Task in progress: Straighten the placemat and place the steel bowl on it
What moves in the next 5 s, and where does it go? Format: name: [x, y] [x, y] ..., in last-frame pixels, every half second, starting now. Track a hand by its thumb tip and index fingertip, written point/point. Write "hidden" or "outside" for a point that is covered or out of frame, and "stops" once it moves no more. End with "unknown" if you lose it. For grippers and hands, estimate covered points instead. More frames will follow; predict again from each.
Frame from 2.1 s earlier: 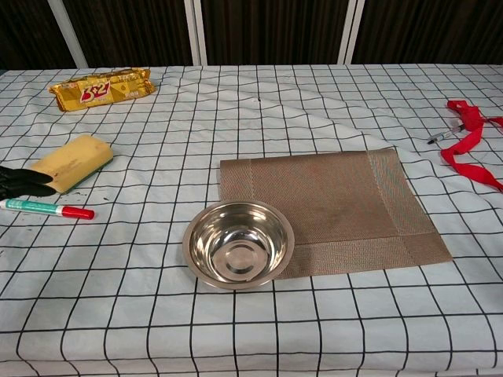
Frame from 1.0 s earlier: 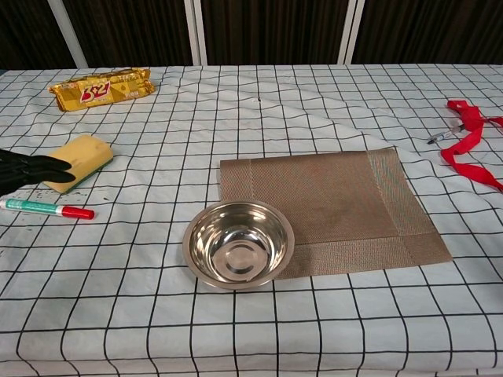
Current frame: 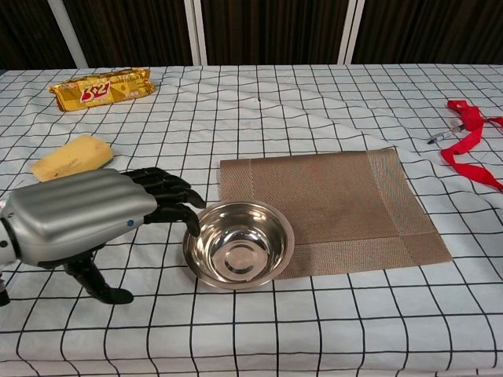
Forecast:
steel bowl: [239, 244] [239, 244] [247, 235] [232, 225] [124, 185] [46, 218] [10, 248] [6, 251] stops
green marker with red cap: hidden [47, 209] [47, 209] hidden [47, 209] hidden [37, 215] [38, 216] [38, 216] hidden [38, 216]
left robot hand: [130, 298]/[196, 234] [192, 291]/[228, 258] [216, 271]/[232, 258] [187, 228]/[200, 220] [78, 181]/[94, 170] [5, 225]/[7, 215] [0, 263]/[0, 232] outside [62, 239]/[126, 169] [173, 262]/[225, 208] [211, 281]/[260, 232]

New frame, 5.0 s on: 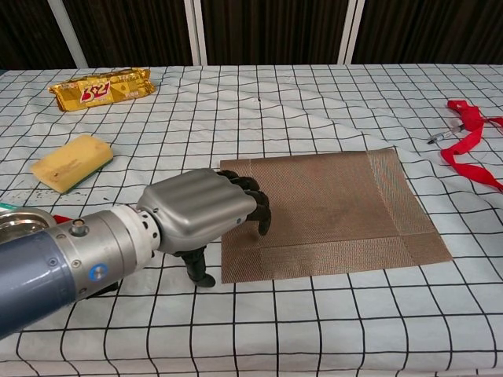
brown woven placemat: [324, 214] [325, 213] [332, 207] [333, 206] [327, 210] [292, 224] [235, 259] [206, 264] [199, 243] [204, 221] [202, 234]
left robot hand: [213, 282]/[263, 233] [228, 280]/[268, 243] [241, 270]/[271, 244] [257, 247]/[270, 241] [239, 232]/[248, 229] [190, 218]/[197, 219] [107, 235]/[116, 238] [81, 207]/[90, 203] [102, 135]/[107, 121] [134, 94]/[131, 82] [120, 104]/[104, 59]

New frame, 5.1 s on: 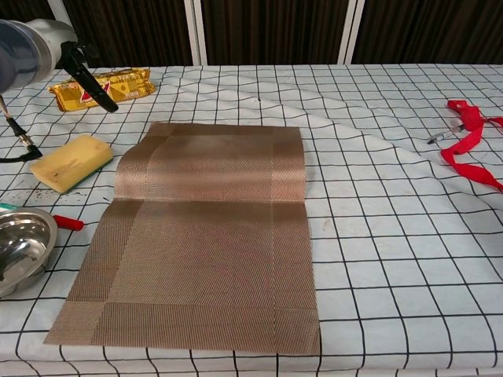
left robot hand: [115, 108]/[96, 55] [46, 105]/[46, 22] outside outside outside outside outside outside outside outside outside
right robot hand: outside outside outside outside [473, 307]/[430, 232] [421, 375]/[346, 306] [365, 375]/[298, 303] [328, 375]/[266, 304] [318, 361]/[265, 289] [307, 353]/[269, 298] [294, 332]/[285, 310]

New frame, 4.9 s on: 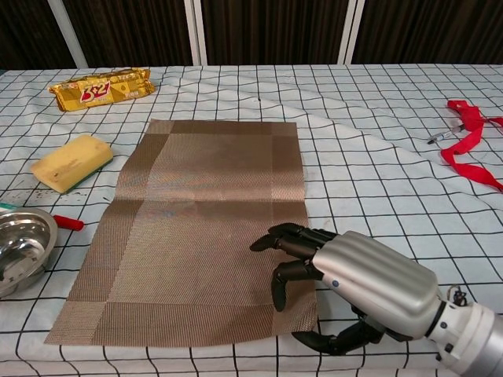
brown woven placemat: [201, 235] [203, 234] [214, 230] [259, 229] [295, 224] [307, 207] stops
left robot hand: outside outside outside outside outside outside outside outside outside [32, 134]/[70, 84] [88, 168]/[112, 129]
right robot hand: [294, 334]/[280, 309] [296, 326]/[303, 316] [316, 302]/[330, 296] [415, 235]/[435, 232] [456, 197]/[469, 190] [450, 145]/[456, 137] [450, 134]/[413, 87] outside outside outside outside

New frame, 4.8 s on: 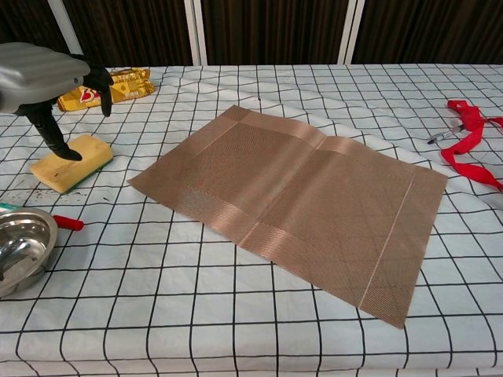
brown woven placemat: [305, 207] [305, 207] [305, 207] [306, 207] [310, 207] [313, 207] [315, 207] [305, 205] [286, 205] [281, 215] [292, 225]
left robot hand: [79, 158]/[107, 115] [101, 184]/[120, 151] [117, 187]/[136, 155] [130, 187]/[149, 159] [139, 185]/[154, 163] [144, 181]/[151, 170] [145, 173]/[149, 171] [134, 157]/[138, 157] [118, 148]/[123, 149] [129, 192]/[135, 194] [143, 244]/[149, 247]

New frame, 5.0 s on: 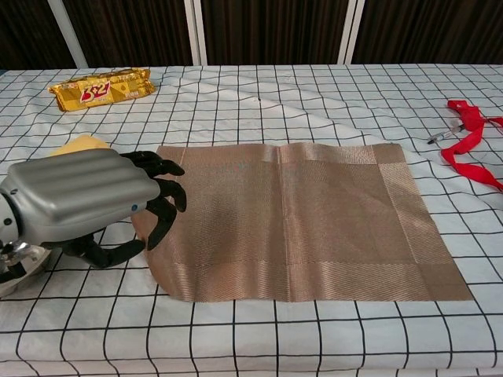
steel bowl: [6, 251] [6, 251] [6, 251] [6, 251] [6, 251] [6, 251] [8, 250] [25, 233] [81, 185] [195, 174] [266, 192]
left robot hand: [143, 244]/[149, 247] [125, 262]/[132, 265] [90, 301]/[149, 253] [16, 297]/[44, 236] outside outside [0, 300]/[0, 271] [11, 280]/[11, 260] [66, 229]/[67, 216] [172, 214]/[176, 203] [224, 226]/[250, 188]

